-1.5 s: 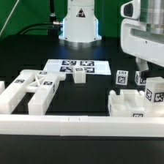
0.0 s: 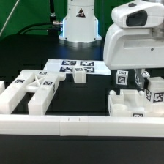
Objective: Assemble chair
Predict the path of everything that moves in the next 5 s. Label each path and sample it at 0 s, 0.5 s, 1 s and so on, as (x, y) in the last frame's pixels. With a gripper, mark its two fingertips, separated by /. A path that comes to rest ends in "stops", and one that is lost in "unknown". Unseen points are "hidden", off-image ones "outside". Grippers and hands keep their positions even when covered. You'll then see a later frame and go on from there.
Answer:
white chair seat: (135, 106) (135, 106) (135, 106) (135, 106) (135, 106) (135, 106) (135, 106) (135, 106) (134, 106) (133, 106) (130, 106)
white chair leg: (155, 96) (155, 96) (155, 96) (155, 96) (155, 96) (155, 96) (155, 96) (155, 96) (155, 96) (153, 96) (150, 96)
gripper: (146, 88)/outside (149, 87)/outside (151, 84)/outside (154, 84)/(163, 89) (143, 83)/outside (139, 85)/outside (140, 88)/outside (142, 90)/outside (150, 89)/(163, 87) (146, 88)/(161, 88) (137, 87)/(153, 90)

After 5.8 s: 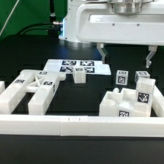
gripper: (110, 64)/(142, 66) (104, 63)/(136, 65) (82, 65)/(111, 66) (68, 69)/(95, 68) (70, 71)/(97, 69) (73, 71)/(98, 69) (74, 70)/(99, 67) (67, 64)/(91, 63) (69, 70)/(93, 70) (69, 73)/(92, 72) (75, 73)/(85, 73)

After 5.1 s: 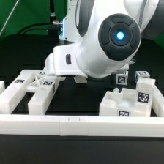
white chair leg: (79, 73) (83, 64) (84, 63) (88, 64) (93, 67) (104, 66) (115, 65) (112, 71) (112, 78) (112, 82) (115, 84)
gripper: (75, 73)/(86, 73) (78, 63)/(89, 62) (79, 60)/(90, 59) (84, 57)/(96, 58) (89, 60)/(102, 60) (102, 59)/(115, 60) (109, 53)/(124, 53) (105, 56)/(120, 56) (104, 63)/(118, 63) (105, 68)/(120, 69) (109, 69)/(123, 69)

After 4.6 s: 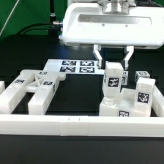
white chair seat: (126, 106) (129, 104) (128, 104) (128, 104) (128, 104) (128, 104) (128, 104) (128, 104) (128, 104) (129, 103) (132, 102)
white chair leg: (144, 97) (147, 95) (147, 94) (147, 94) (147, 94) (147, 94) (147, 94) (147, 94) (147, 94) (148, 93) (151, 91)
white chair leg: (112, 83) (116, 84) (115, 89) (114, 89) (114, 89) (114, 89) (114, 89) (114, 89) (114, 89) (115, 89) (118, 89)
gripper: (105, 68)/(120, 69) (109, 69)/(123, 70) (108, 75)/(122, 75) (98, 73)/(129, 75) (95, 64)/(127, 66) (99, 68)/(131, 69) (99, 71)/(130, 70) (97, 76)/(129, 76) (108, 77)/(122, 77) (109, 76)/(123, 78) (114, 76)/(126, 79)

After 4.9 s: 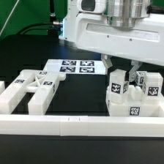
white chair leg: (118, 89) (120, 90) (120, 90) stops
gripper: (113, 76)/(126, 79) (117, 77)/(126, 81) (112, 79)/(133, 87) (106, 82)/(138, 87) (105, 77)/(139, 78) (105, 81)/(137, 79) (112, 81)/(130, 79) (114, 80)/(129, 80) (113, 79)/(127, 81) (114, 78)/(125, 82) (117, 78)/(122, 82)

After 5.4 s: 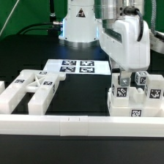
gripper: (118, 78)/(123, 83) (112, 76)/(132, 85) (108, 78)/(138, 83) (104, 81)/(137, 82) (106, 83)/(132, 81) (112, 82)/(127, 82) (115, 80)/(127, 83) (119, 80)/(126, 84) (111, 78)/(131, 87) (100, 80)/(131, 85) (105, 82)/(138, 84)

